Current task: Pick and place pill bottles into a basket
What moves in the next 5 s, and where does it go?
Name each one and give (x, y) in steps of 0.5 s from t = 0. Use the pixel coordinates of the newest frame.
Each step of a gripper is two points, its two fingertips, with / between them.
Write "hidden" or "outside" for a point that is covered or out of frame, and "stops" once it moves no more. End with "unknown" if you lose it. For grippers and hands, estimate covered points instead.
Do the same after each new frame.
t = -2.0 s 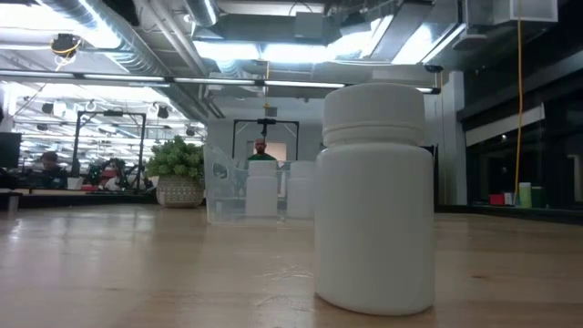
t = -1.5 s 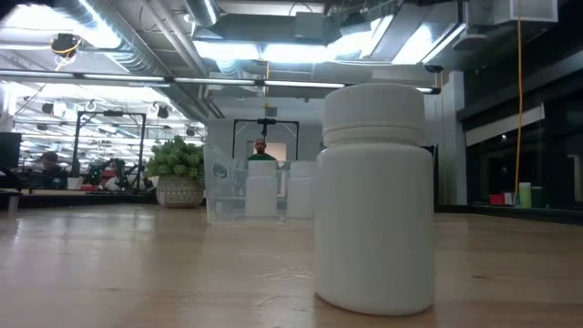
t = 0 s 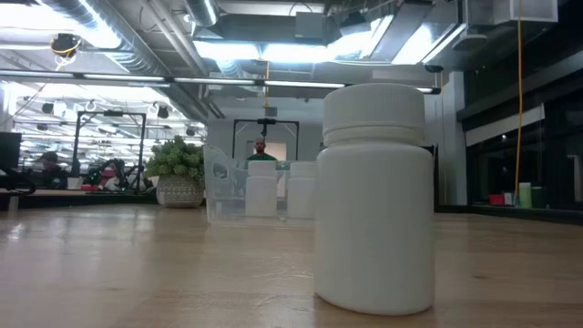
white pill bottle: hidden hidden hidden (156, 70) (236, 89) (260, 117) (246, 151) (245, 164) (245, 177) (244, 185) (244, 187)
robot's left gripper: outside outside outside (182, 76)/(182, 65) (235, 87)/(234, 76) (263, 119)/(257, 112) (249, 153)/(240, 149) (249, 163)/(239, 160) (241, 178)/(231, 176) (245, 177)/(234, 174) (242, 94)/(231, 81)
robot's right gripper: outside outside outside outside outside/(408, 13) outside/(409, 14) (415, 4)/(412, 20) (416, 4)/(412, 20) (418, 5)/(413, 21) (418, 5)/(413, 22) outside/(414, 17)

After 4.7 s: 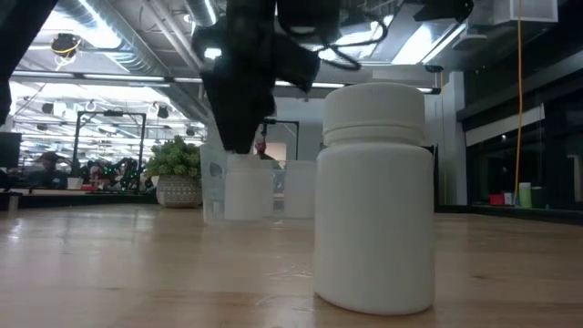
robot's left gripper: (243, 159)/(231, 152) (270, 40)/(275, 28) outside outside (299, 73)/(297, 47) outside (163, 36)/(158, 9) (162, 78)/(162, 57) (156, 87)/(143, 61) (157, 94)/(147, 72) (157, 92)/(144, 72)
robot's right gripper: (418, 6)/(414, 22) outside/(415, 10) outside/(410, 1) outside/(404, 7) outside/(404, 15) outside/(404, 17) (408, 1)/(403, 20) outside/(399, 17) (400, 4)/(395, 22) outside/(389, 20) outside

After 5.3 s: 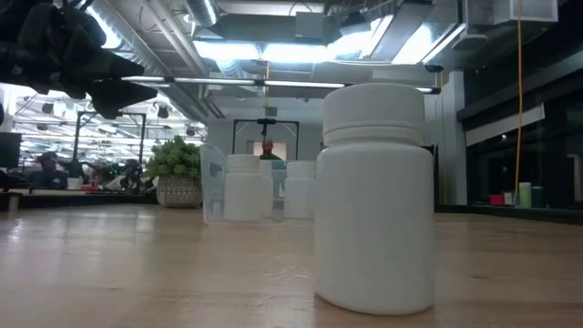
white pill bottle: (374, 200) (374, 200) (374, 200) (374, 200) (374, 200) (374, 200) (376, 200) (376, 199) (372, 183) (349, 112) (285, 43)
robot's right gripper: outside outside outside/(351, 24) outside/(382, 113) (355, 19)/(348, 120) (342, 79)/(340, 161) (401, 214)/(384, 246) (363, 156)/(360, 214) (360, 171)/(360, 205) (344, 81)/(344, 106) (286, 44)/(292, 58)

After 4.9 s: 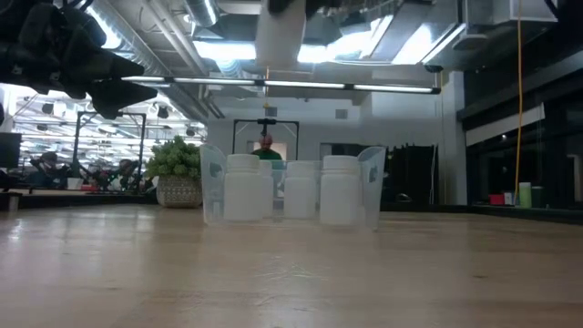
white pill bottle: (243, 188) (241, 187) (237, 187) (231, 186) (227, 186) (220, 186) (213, 186) stops
white pill bottle: (281, 26) (292, 99) (292, 153) (288, 174) (283, 181) (272, 169) (267, 124) (276, 176) (266, 179) (265, 185) (261, 186)
clear plastic basket: (291, 189) (291, 189) (290, 189) (286, 190) (284, 190) (278, 190) (274, 190) stops
white pill bottle: (340, 190) (340, 190) (340, 190) (337, 189) (335, 189) (329, 189) (325, 189) stops
robot's right gripper: (277, 20)/(284, 39) (282, 105)/(286, 110) (288, 170)/(291, 173) (278, 168)/(283, 176) (274, 165)/(283, 177) (268, 146)/(279, 161) (263, 104)/(270, 119) (271, 155)/(278, 165) (260, 159)/(269, 169) (259, 158)/(270, 170) (246, 140)/(261, 161)

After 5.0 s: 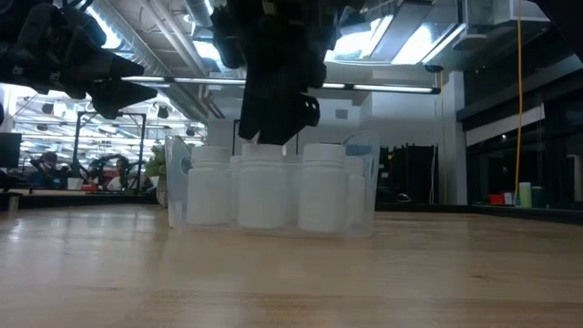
robot's right gripper: (246, 140)/(261, 161) (256, 117)/(269, 136) outside outside outside (491, 25)/(469, 47) (463, 79)/(448, 95) (460, 116)/(444, 127) (462, 71)/(448, 83) (463, 83)/(452, 91) (467, 83)/(464, 84)

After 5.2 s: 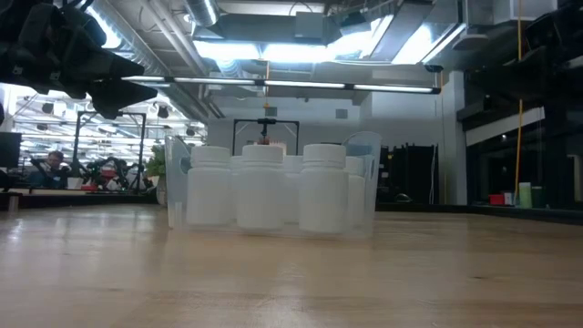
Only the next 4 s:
robot's left gripper: (157, 92)/(144, 72) (157, 92)/(144, 72) (157, 92)/(144, 72) (158, 88)/(145, 67) (159, 95)/(152, 77) (150, 81)/(149, 80) stops

